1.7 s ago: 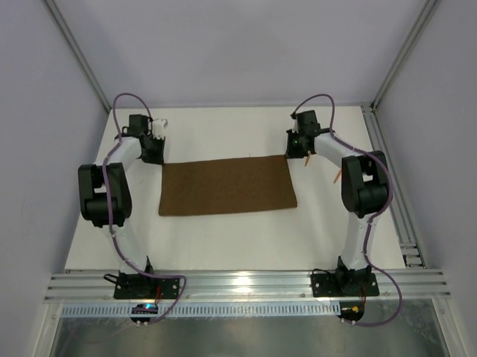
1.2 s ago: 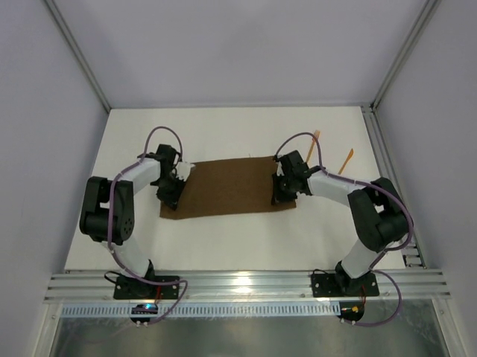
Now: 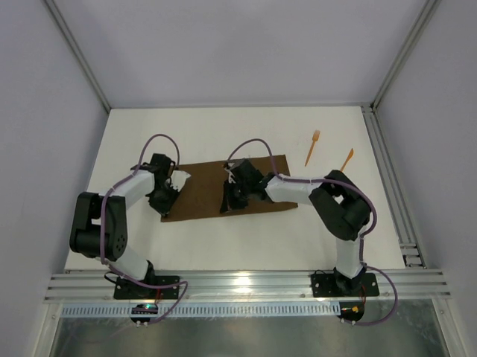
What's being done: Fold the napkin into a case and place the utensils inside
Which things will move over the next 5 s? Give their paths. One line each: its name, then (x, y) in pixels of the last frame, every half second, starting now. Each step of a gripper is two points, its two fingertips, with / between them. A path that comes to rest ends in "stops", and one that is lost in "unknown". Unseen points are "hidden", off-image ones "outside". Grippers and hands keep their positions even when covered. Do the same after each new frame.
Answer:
brown cloth napkin: (227, 187) (225, 187) (224, 187) (224, 187) (224, 187) (224, 187) (230, 188) (228, 190) (211, 191) (204, 193) (202, 195)
robot's left gripper: (164, 215)/(166, 216) (161, 212)/(162, 213) (159, 211)/(161, 212) (160, 208)/(163, 209) (159, 209)/(163, 211) (160, 213)/(163, 215) (163, 201)/(167, 203) (165, 199)/(168, 200) (164, 202)/(166, 202) (170, 201)/(171, 201) (171, 201)/(171, 201)
robot's right gripper: (222, 211)/(222, 211) (248, 209)/(248, 209) (284, 204)/(284, 204) (298, 198)/(302, 200) (286, 207)/(295, 211) (286, 205)/(290, 207) (294, 201)/(294, 201) (285, 186)/(285, 186) (205, 192)/(205, 192) (182, 207)/(182, 207) (178, 211)/(178, 211)

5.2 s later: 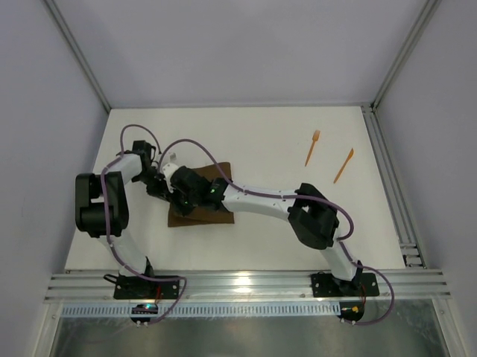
brown cloth napkin: (200, 196) (198, 196) (198, 196) (202, 194) (217, 180) (236, 163) (237, 166) (241, 179) (243, 187) stops
robot's left gripper: (171, 201)/(171, 201) (158, 200)/(162, 200) (144, 197)/(155, 199) (158, 214)/(168, 217) (162, 206)/(171, 209) (161, 203)/(170, 206) (161, 203)/(170, 206) (160, 203)/(170, 206) (182, 202)/(191, 211) (199, 190)/(201, 205) (200, 197)/(200, 199)
robot's right gripper: (174, 210)/(174, 210) (169, 222)/(179, 212) (216, 164)/(231, 160) (221, 178)/(229, 178) (243, 153)/(244, 153) (254, 161)/(274, 155) (210, 196)/(222, 180) (234, 211)/(234, 211) (253, 222)/(265, 209) (256, 224)/(266, 225) (253, 218)/(261, 219)

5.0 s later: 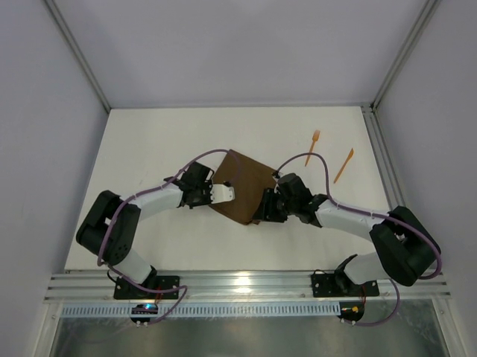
brown cloth napkin: (243, 187) (243, 187) (243, 187) (244, 186) (244, 184) (244, 184) (243, 184) (243, 181) (243, 182) (244, 187) (243, 197)
robot's left gripper: (200, 197)/(200, 199) (198, 197)/(199, 203) (198, 201)/(198, 201) (202, 193)/(202, 193) (203, 193)/(203, 193) (201, 197)/(201, 197) (208, 178)/(210, 184) (213, 152)/(222, 159) (216, 152)/(221, 155) (220, 158)/(220, 158) (205, 186)/(205, 186)
robot's right gripper: (253, 218)/(261, 219) (251, 220)/(262, 222) (256, 220)/(256, 220) (265, 211)/(265, 211) (266, 217)/(269, 218) (277, 184)/(287, 187) (277, 172)/(277, 172) (271, 159)/(281, 160) (268, 194)/(280, 194) (273, 201)/(273, 201) (279, 209)/(285, 208)

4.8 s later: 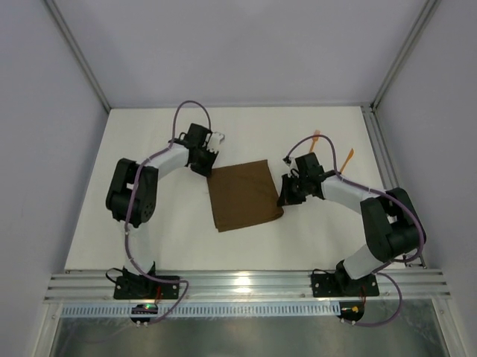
robot's left gripper: (210, 175)/(210, 175) (204, 189)/(204, 189) (200, 183)/(204, 185) (202, 184)/(204, 185) (202, 182)/(203, 183) (202, 182)/(203, 182) (202, 182)/(207, 184) (174, 168)/(182, 171) (174, 174)/(182, 176) stops
robot's right gripper: (278, 204)/(278, 204) (283, 204)/(290, 203) (248, 172)/(248, 172) (250, 168)/(250, 168) (256, 164)/(256, 164) (268, 187)/(268, 187) (260, 184)/(264, 182) (223, 227)/(227, 218) (224, 235)/(227, 224) stops

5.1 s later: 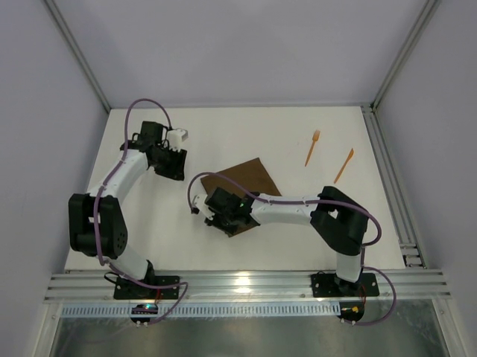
robot's left gripper: (176, 176)/(184, 179) (176, 176)/(184, 179) (176, 177)/(184, 179) (178, 180)/(186, 182) (189, 176)/(197, 179) (201, 175)/(209, 179) (205, 168)/(210, 171) (211, 170)/(213, 171) (208, 174)/(210, 175) (206, 171)/(211, 174) (203, 168)/(208, 172)
robot's right gripper: (224, 230)/(225, 226) (224, 226)/(224, 225) (231, 209)/(231, 209) (252, 174)/(252, 174) (250, 161)/(250, 161) (256, 159)/(256, 159) (253, 160)/(260, 158) (265, 175)/(265, 175) (275, 195)/(275, 195) (276, 194)/(284, 194) (263, 171)/(273, 171)

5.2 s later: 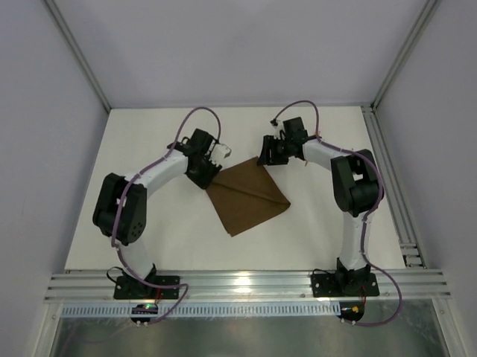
brown cloth napkin: (245, 196) (246, 197) (247, 205) (243, 219) (243, 219) (241, 221) (234, 226) (230, 228) stops
robot's left gripper: (202, 183)/(207, 188) (229, 218)/(232, 231) (220, 206)/(224, 216) (201, 192)/(209, 200) (208, 194)/(216, 201) (221, 189)/(221, 189) (226, 165)/(226, 165) (186, 186)/(193, 192) (172, 232)/(179, 238) (172, 229)/(178, 235) (173, 225)/(179, 231)
robot's right gripper: (258, 164)/(267, 165) (255, 159)/(259, 159) (271, 172)/(271, 172) (280, 205)/(285, 208) (279, 182)/(289, 182) (281, 199)/(283, 200) (272, 220)/(279, 221) (251, 183)/(263, 179) (231, 189)/(241, 185) (223, 186)/(230, 183) (227, 189)/(230, 188)

